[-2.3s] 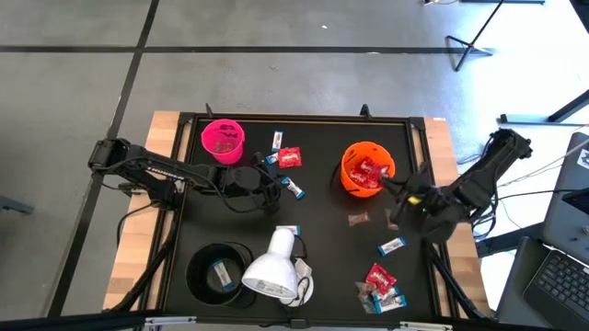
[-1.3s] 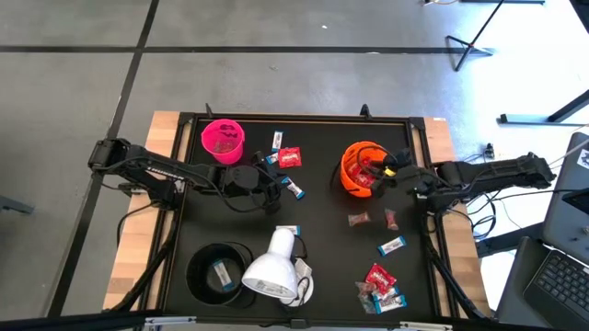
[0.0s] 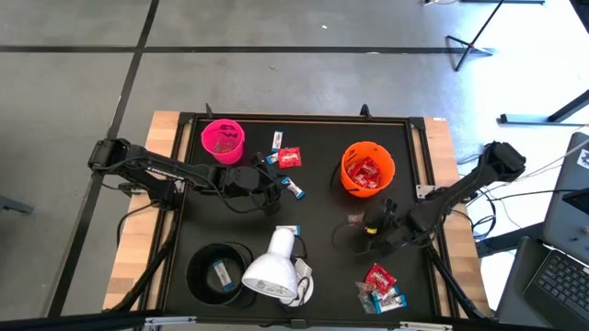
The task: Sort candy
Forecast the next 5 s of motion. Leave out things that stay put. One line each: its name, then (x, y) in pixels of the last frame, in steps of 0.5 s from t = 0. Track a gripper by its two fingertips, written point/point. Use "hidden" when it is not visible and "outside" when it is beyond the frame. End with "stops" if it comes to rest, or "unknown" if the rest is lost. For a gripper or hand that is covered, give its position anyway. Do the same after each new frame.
brown candy in clear wrapper: (359, 219) (359, 219) (359, 219) (351, 224) (343, 230) (341, 230) (339, 228) (337, 223) (333, 218) (329, 215) (327, 211)
left gripper: (287, 177)/(284, 182) (287, 177)/(284, 182) (287, 177)/(284, 182) (287, 176)/(285, 183) (286, 176)/(285, 185) (285, 175)/(287, 187) (286, 176)/(290, 189) (293, 181)/(295, 191) (295, 182)/(297, 193) (297, 185)/(297, 197) (297, 188)/(297, 199)
right gripper: (353, 230)/(366, 211) (352, 228)/(363, 211) (351, 226)/(359, 212) (346, 230)/(351, 219) (342, 233)/(344, 226) (341, 233)/(342, 227) (339, 231)/(341, 225) (338, 225)/(340, 220) (334, 221)/(336, 216) (330, 217)/(332, 213) (328, 214)/(329, 210)

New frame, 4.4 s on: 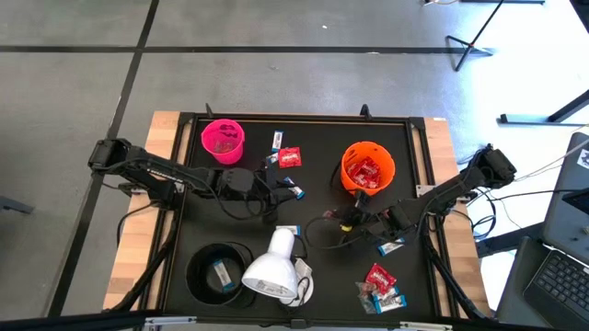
brown candy in clear wrapper: (329, 215) (327, 212) (326, 211) (320, 204) (311, 192) (306, 187) (306, 189) (304, 189) (296, 179) (288, 170) (283, 164)
left gripper: (297, 185)/(297, 197) (297, 187)/(297, 198) (298, 186)/(298, 200) (298, 185)/(298, 200) (299, 183)/(299, 200) (307, 180)/(306, 198) (310, 182)/(310, 196) (309, 178)/(307, 197) (301, 172)/(300, 185) (293, 165)/(293, 173) (279, 158)/(278, 162)
right gripper: (330, 218)/(332, 213) (328, 215)/(330, 210) (327, 214)/(329, 210) (321, 206)/(323, 201) (312, 192)/(315, 188) (307, 187)/(310, 182) (306, 188)/(309, 184) (306, 189)/(309, 184) (309, 193)/(313, 184) (311, 197)/(316, 185) (314, 201)/(319, 186)

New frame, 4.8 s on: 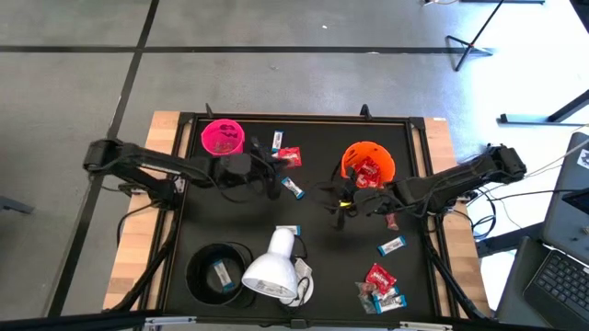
left gripper: (288, 161)/(288, 165) (265, 152)/(264, 158) (243, 144)/(240, 150) (237, 138)/(229, 157) (258, 147)/(252, 166) (277, 160)/(274, 173) (281, 165)/(279, 177) stops
right gripper: (313, 200)/(318, 185) (315, 202)/(320, 188) (317, 205)/(321, 191) (323, 213)/(327, 199) (345, 233)/(348, 218) (370, 250)/(371, 234) (378, 255)/(380, 239) (379, 256)/(381, 239) (383, 255)/(383, 240) stops

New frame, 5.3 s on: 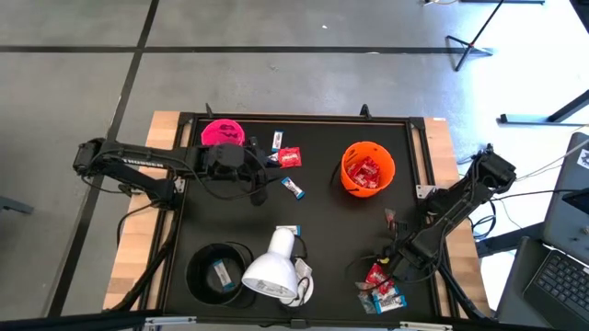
right gripper: (385, 253)/(384, 245) (385, 253)/(384, 245) (384, 253)/(383, 245) (382, 252)/(381, 245) (372, 249)/(373, 242) (371, 246)/(372, 240) (371, 246)/(372, 240) (370, 246)/(371, 240) (367, 248)/(368, 241) (361, 248)/(362, 242) (356, 246)/(357, 240)

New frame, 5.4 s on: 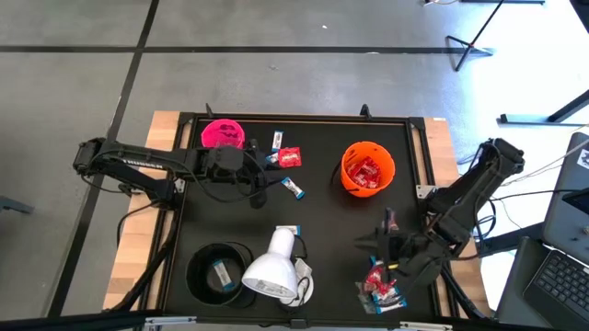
blue and white candy bar: (385, 257) (385, 257) (385, 257) (385, 257) (385, 257) (383, 257) (379, 257) (375, 257) (367, 242) (351, 207) (337, 180)
left gripper: (282, 167)/(282, 179) (282, 168)/(282, 180) (281, 172)/(281, 184) (281, 173)/(281, 185) (281, 173)/(281, 185) (281, 174)/(281, 186) (281, 174)/(281, 186) (281, 174)/(281, 186) (282, 173)/(282, 185) (293, 172)/(294, 184) (309, 170)/(310, 182)
right gripper: (354, 246)/(355, 240) (348, 234)/(349, 229) (347, 225)/(348, 222) (362, 239)/(363, 232) (377, 254)/(378, 242) (385, 262)/(385, 249) (382, 260)/(382, 250) (379, 259)/(379, 251) (373, 244)/(373, 238) (358, 211)/(359, 206) (342, 185)/(345, 180)

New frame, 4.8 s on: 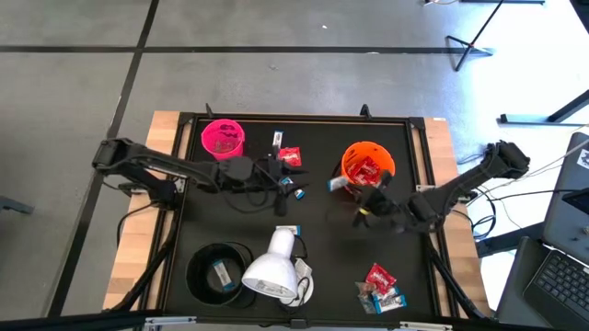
blue and white candy bar: (340, 182) (332, 177) (325, 171) (322, 166) (316, 169) (315, 170) (315, 171) (290, 184) (260, 199) (229, 215) (217, 243)
left gripper: (308, 171)/(308, 184) (310, 168)/(312, 178) (312, 165)/(315, 173) (312, 165)/(314, 173) (312, 169)/(315, 176) (313, 171)/(316, 176) (313, 172)/(315, 176) (288, 183)/(288, 187) (257, 197)/(256, 202) (225, 211)/(223, 217) (216, 240)/(212, 245)
right gripper: (345, 188)/(348, 183) (338, 181)/(341, 177) (330, 175)/(333, 170) (329, 169)/(333, 165) (324, 170)/(328, 165) (322, 172)/(327, 166) (320, 176)/(330, 166) (328, 180)/(339, 169) (338, 185)/(350, 173) (349, 190)/(361, 178) (351, 191)/(364, 178)

